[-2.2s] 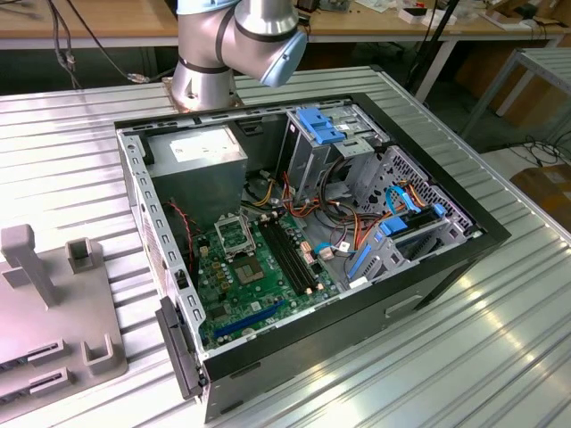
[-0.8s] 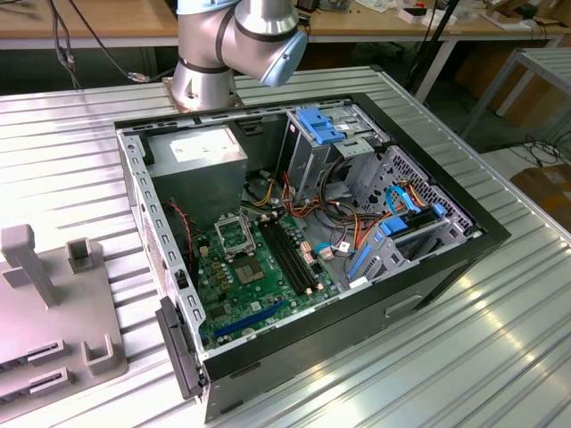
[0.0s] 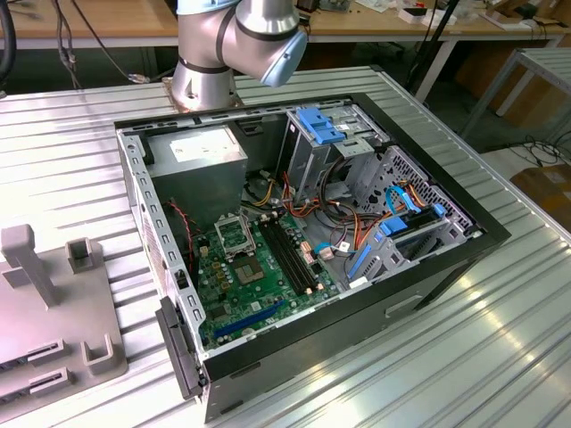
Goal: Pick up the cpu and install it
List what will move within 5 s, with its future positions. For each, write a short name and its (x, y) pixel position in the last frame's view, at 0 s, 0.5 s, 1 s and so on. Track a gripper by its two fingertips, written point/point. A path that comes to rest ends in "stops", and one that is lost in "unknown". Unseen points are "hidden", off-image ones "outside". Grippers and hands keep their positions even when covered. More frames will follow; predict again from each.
square silver CPU chip: hidden hidden hidden hidden (3, 212) (5, 212) (8, 212) (11, 212) (15, 212) (20, 211) (25, 210)
gripper: outside outside outside (18, 210)/outside (24, 210)/outside (28, 210)/outside (31, 210)/outside (34, 210)/outside (41, 209)/outside (46, 208)/outside (51, 207)/(2, 217)

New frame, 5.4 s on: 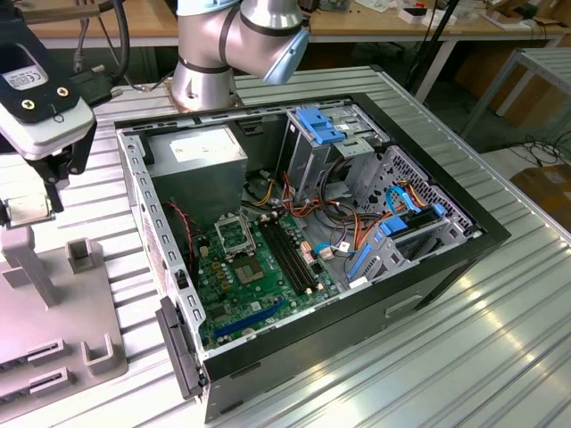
square silver CPU chip: (29, 210) (33, 209) (37, 208) (41, 207) (43, 207) (45, 207) (49, 206) (54, 206) (57, 205) (61, 205) (65, 204)
gripper: (55, 206)/(6, 216) (58, 206)/(10, 215) (62, 205)/(14, 215) (66, 204)/(18, 214) (68, 204)/(21, 214) (70, 204)/(23, 213) (74, 203)/(27, 213) (77, 203)/(32, 212) (81, 202)/(35, 211) (84, 202)/(39, 211) (89, 201)/(44, 210)

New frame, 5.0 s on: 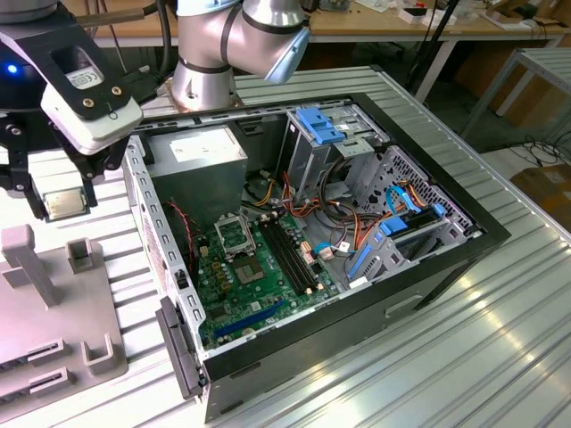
square silver CPU chip: (65, 204) (68, 204) (71, 203) (75, 203) (78, 202) (81, 202) (84, 201) (88, 200) (91, 200) (95, 199) (100, 198)
gripper: (89, 201)/(44, 210) (91, 201)/(47, 210) (94, 200)/(50, 209) (96, 200)/(53, 209) (99, 199)/(55, 208) (102, 199)/(59, 208) (105, 199)/(62, 207) (108, 198)/(66, 207) (112, 198)/(69, 206) (115, 197)/(73, 206) (117, 197)/(76, 205)

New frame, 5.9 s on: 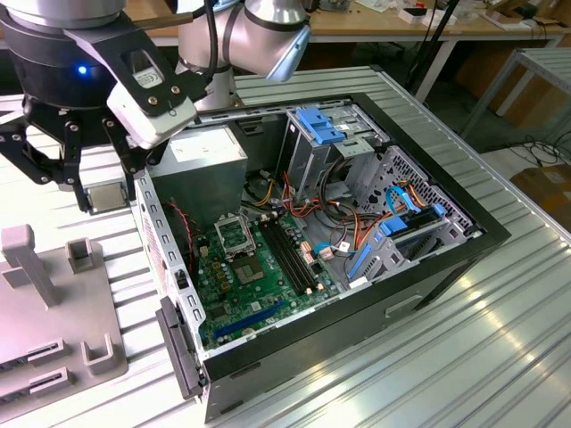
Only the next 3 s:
square silver CPU chip: (108, 197) (117, 195) (127, 193) (136, 191) (144, 190) (152, 189) (159, 187)
gripper: (126, 195)/(86, 204) (137, 193)/(98, 201) (146, 191)/(108, 199) (154, 190)/(116, 198) (162, 188)/(125, 196) (169, 187)/(132, 195) (175, 186)/(139, 193)

